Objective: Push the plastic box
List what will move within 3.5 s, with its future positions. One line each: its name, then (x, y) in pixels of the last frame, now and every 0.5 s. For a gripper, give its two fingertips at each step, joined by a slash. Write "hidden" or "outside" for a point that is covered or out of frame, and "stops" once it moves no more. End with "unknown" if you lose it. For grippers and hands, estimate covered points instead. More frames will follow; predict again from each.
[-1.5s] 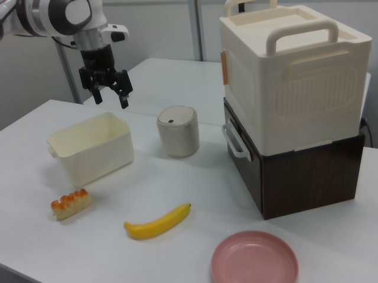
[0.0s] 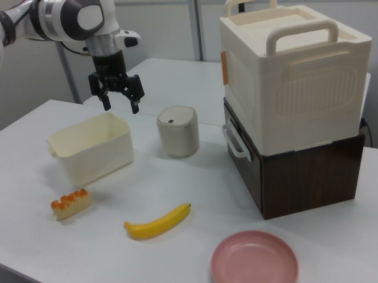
cream plastic box: (92, 149) (92, 149) (92, 149) (91, 148) (90, 146) (88, 145) (86, 142) (85, 140)
black robot gripper: (108, 110)/(135, 113) (104, 117)/(135, 117) (99, 129)/(130, 124) (93, 141)/(125, 132) (90, 148)/(119, 138) (87, 156)/(114, 145) (86, 146)/(113, 134) (86, 139)/(113, 126)

